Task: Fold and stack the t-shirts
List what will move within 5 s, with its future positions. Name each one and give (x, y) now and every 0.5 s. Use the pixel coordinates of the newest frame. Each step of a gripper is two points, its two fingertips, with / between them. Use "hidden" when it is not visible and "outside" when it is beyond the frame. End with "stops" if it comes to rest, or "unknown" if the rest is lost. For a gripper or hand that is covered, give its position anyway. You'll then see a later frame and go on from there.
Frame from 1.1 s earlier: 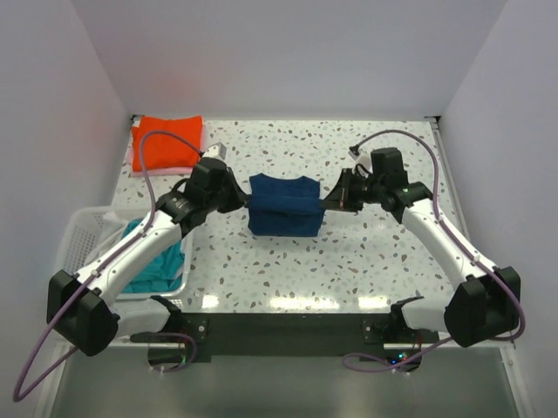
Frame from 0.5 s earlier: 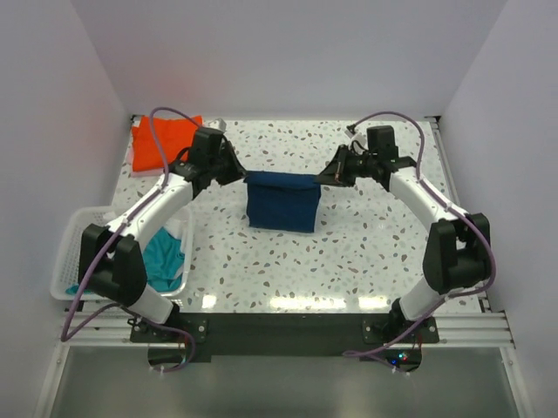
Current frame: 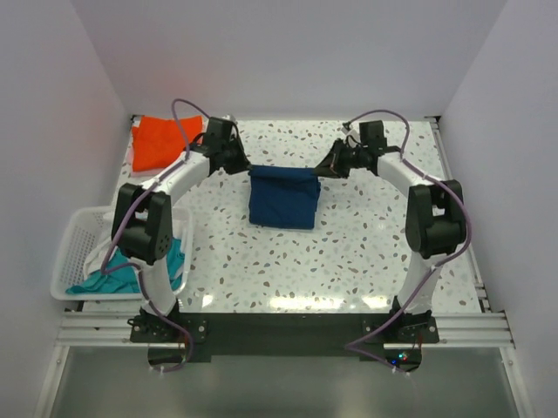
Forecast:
navy blue t-shirt: (284, 197) (284, 196) (284, 196) (284, 196) (284, 196) (284, 196) (286, 195) (288, 194) (280, 189) (259, 175) (240, 158)
robot's left gripper: (251, 167)/(251, 167) (242, 169)/(265, 159) (253, 158)/(276, 149) (261, 182)/(283, 173) (254, 177)/(277, 168) (238, 189)/(263, 181) (242, 199)/(265, 194) (258, 196)/(265, 195) (260, 185)/(261, 185) (233, 170)/(233, 170) (216, 142)/(216, 142)
robot's right gripper: (314, 173)/(314, 173) (306, 157)/(321, 171) (301, 166)/(317, 177) (292, 186)/(310, 196) (296, 175)/(316, 183) (329, 195)/(354, 201) (345, 213)/(374, 217) (347, 220)/(376, 222) (348, 221)/(377, 223) (350, 220)/(380, 222) (352, 221)/(382, 223)

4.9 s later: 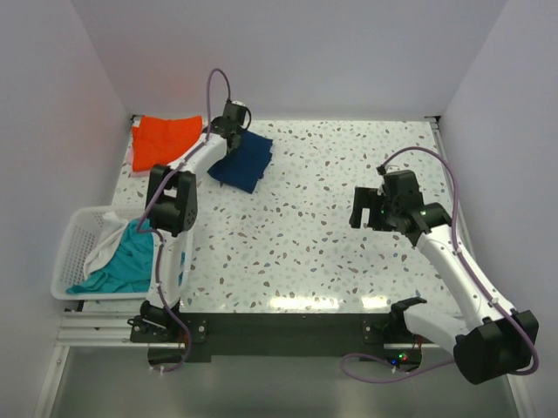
navy blue t-shirt: (242, 159) (231, 152) (216, 143) (201, 129) (193, 126) (188, 129) (183, 132) (177, 134) (173, 135) stops
robot's left gripper: (218, 145)/(218, 145) (206, 134)/(206, 134) (193, 126)/(194, 126) (187, 106)/(188, 106) (186, 100)/(187, 100) (173, 101)/(173, 101) (164, 117)/(164, 117) (146, 123)/(155, 124) (133, 117)/(162, 116) (138, 103)/(167, 94) (185, 149)/(215, 140)

